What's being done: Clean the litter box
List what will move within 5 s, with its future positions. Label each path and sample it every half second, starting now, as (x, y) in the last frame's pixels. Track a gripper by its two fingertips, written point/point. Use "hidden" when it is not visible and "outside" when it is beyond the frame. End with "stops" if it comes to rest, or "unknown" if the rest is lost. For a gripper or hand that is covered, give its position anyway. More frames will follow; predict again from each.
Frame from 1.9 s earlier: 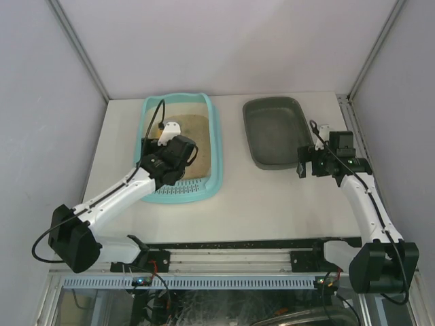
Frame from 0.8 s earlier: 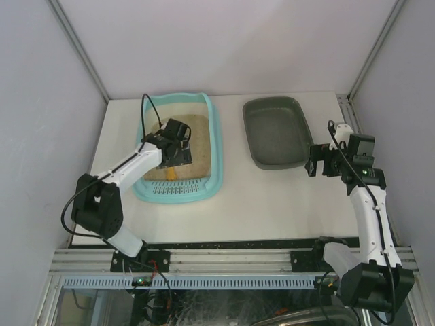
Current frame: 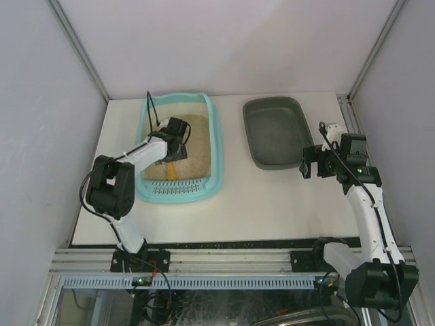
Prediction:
orange litter scoop: (171, 146) (171, 147) (171, 137) (194, 135) (221, 148) (232, 156) (234, 152) (235, 151) (236, 152) (232, 155) (186, 147)
robot's left gripper: (161, 162)/(178, 158) (170, 163)/(176, 161) (172, 156)/(176, 155) (185, 141)/(189, 142) (205, 165)/(209, 168) (214, 172)/(218, 176) (217, 161)/(221, 164) (194, 158)/(215, 167) (216, 177)/(226, 183) (223, 181)/(223, 181) (171, 148)/(171, 148)
robot's right gripper: (300, 169)/(324, 164) (299, 169)/(323, 164) (301, 168)/(325, 163) (293, 168)/(315, 161) (263, 130)/(277, 123) (243, 138)/(254, 131) (244, 138)/(248, 136) (247, 141)/(248, 141) (248, 141)/(248, 141) (249, 141)/(249, 141) (275, 137)/(286, 130)

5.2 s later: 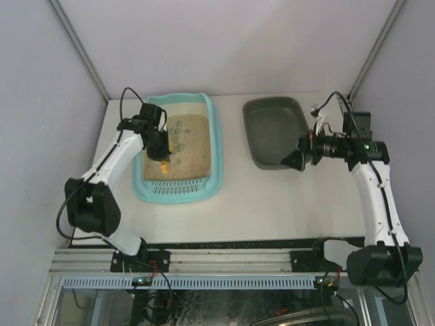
orange litter scoop: (164, 143) (171, 136) (178, 132) (186, 131) (194, 135) (194, 138) (190, 140) (184, 143) (177, 140) (171, 134) (165, 128)
small grey-green clump: (193, 134) (193, 134) (193, 134) (193, 134) hidden hidden (198, 137) (191, 137) (183, 135) (177, 128) (170, 121)
robot's left gripper: (168, 160)/(168, 160) (177, 148)/(177, 148) (184, 147)/(184, 147) (190, 145)/(190, 145) (198, 151)/(198, 151) (196, 157)/(196, 157) (189, 156)/(189, 156) (188, 167)/(188, 167) (189, 157)/(189, 157) (177, 148)/(177, 148) (177, 143)/(177, 143)
robot's right gripper: (281, 160)/(293, 150) (304, 177)/(317, 173) (306, 178)/(319, 174) stops

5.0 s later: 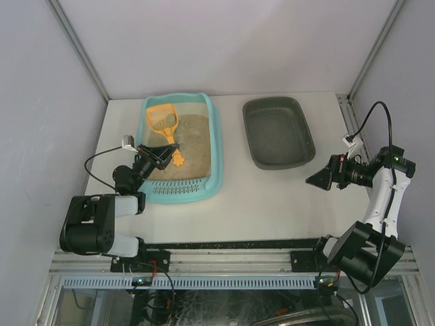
orange litter scoop: (164, 127) (163, 130) (185, 120) (225, 116) (268, 121) (255, 122) (180, 123) (179, 164) (179, 157) (177, 151) (181, 151)
small grey-green clump: (170, 120) (168, 125) (191, 116) (232, 111) (278, 121) (296, 161) stops
robot's left gripper: (177, 143)/(177, 143) (177, 144)/(177, 144) (186, 146)/(186, 146) (227, 121)/(227, 121) (261, 141)/(261, 141) (257, 147)/(257, 147) (174, 151)/(174, 151) (181, 182)/(181, 182) (181, 168)/(181, 168) (175, 167)/(176, 167) (183, 167)/(183, 167)
robot's right gripper: (307, 179)/(319, 176) (306, 180)/(318, 176) (306, 180)/(318, 176) (310, 178)/(325, 172) (311, 177)/(327, 170) (311, 176)/(328, 170) (307, 178)/(323, 171) stops

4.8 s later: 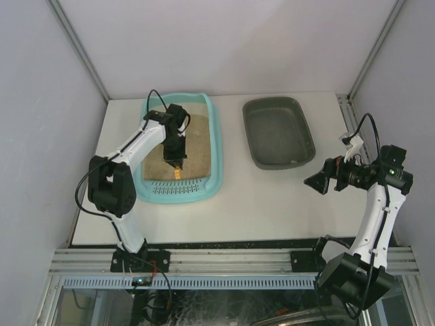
orange litter scoop: (179, 151) (185, 149) (190, 147) (195, 145) (200, 143) (194, 132) (181, 137) (187, 146) (198, 140) (202, 139) (203, 139)
robot's left gripper: (181, 168)/(181, 168) (189, 166)/(189, 166) (196, 160)/(196, 160) (204, 159)/(204, 159) (204, 159)/(204, 159) (198, 150)/(198, 150) (186, 156)/(186, 156) (192, 161)/(192, 161) (202, 156)/(202, 156) (206, 155)/(206, 155) (208, 156)/(208, 156)
robot's right gripper: (305, 180)/(321, 172) (304, 181)/(320, 173) (305, 180)/(321, 172) (305, 180)/(321, 173) (305, 180)/(321, 172) (304, 180)/(321, 172) (304, 180)/(321, 172) (306, 180)/(323, 172) (307, 178)/(324, 173) (276, 174)/(290, 158) (251, 140)/(256, 120)

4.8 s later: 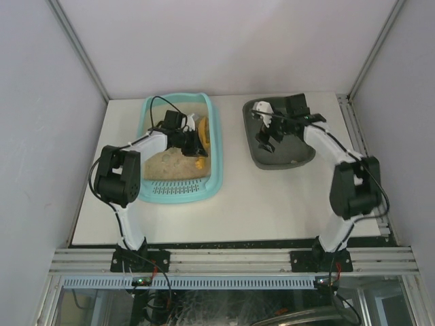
orange litter scoop: (203, 139) (203, 138) (202, 139) (196, 142) (187, 145) (186, 150) (193, 152) (195, 155) (197, 158) stops
robot's left gripper: (207, 156)/(207, 156) (208, 156)/(208, 156) (206, 157)/(206, 157) (198, 161)/(198, 161) (190, 164)/(190, 164) (188, 167)/(188, 167) (196, 170)/(196, 170) (190, 177)/(190, 177) (198, 177)/(198, 177) (208, 174)/(208, 174) (199, 174)/(199, 174)
robot's right gripper: (258, 147)/(265, 127) (235, 145)/(235, 125) (227, 147)/(226, 126) (231, 153)/(230, 133) (246, 152)/(246, 130) (237, 151)/(234, 130) (238, 163)/(234, 144) (239, 168)/(234, 149) (236, 162)/(232, 144) (234, 164)/(231, 146) (233, 164)/(230, 146)

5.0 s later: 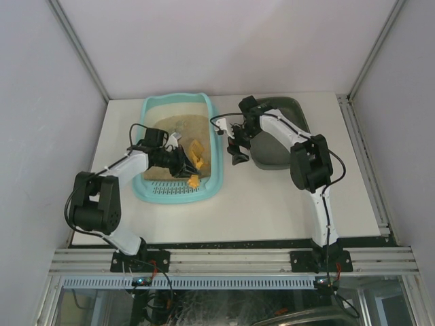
orange litter scoop: (196, 160) (192, 155) (195, 160) (198, 165) (205, 166) (210, 160) (203, 149) (195, 144) (195, 145) (201, 140) (204, 137)
teal litter box: (178, 148) (178, 148) (181, 149) (183, 150) (187, 150) stops
robot's left gripper: (199, 174)/(199, 174) (195, 169)/(195, 169) (186, 175)/(186, 175) (192, 183)/(192, 183) (209, 181)/(209, 181) (216, 175)/(216, 175) (203, 160)/(203, 160) (202, 159)/(202, 159) (200, 162)/(200, 162) (207, 158)/(207, 158) (205, 153)/(205, 153)
robot's right gripper: (233, 164)/(230, 146) (233, 164)/(230, 146) (234, 164)/(231, 146) (235, 164)/(232, 146) (238, 162)/(236, 145) (237, 162)/(235, 145) (236, 162)/(234, 146) (235, 162)/(234, 145) (235, 162)/(235, 145) (228, 137)/(226, 117) (228, 142)/(225, 122)

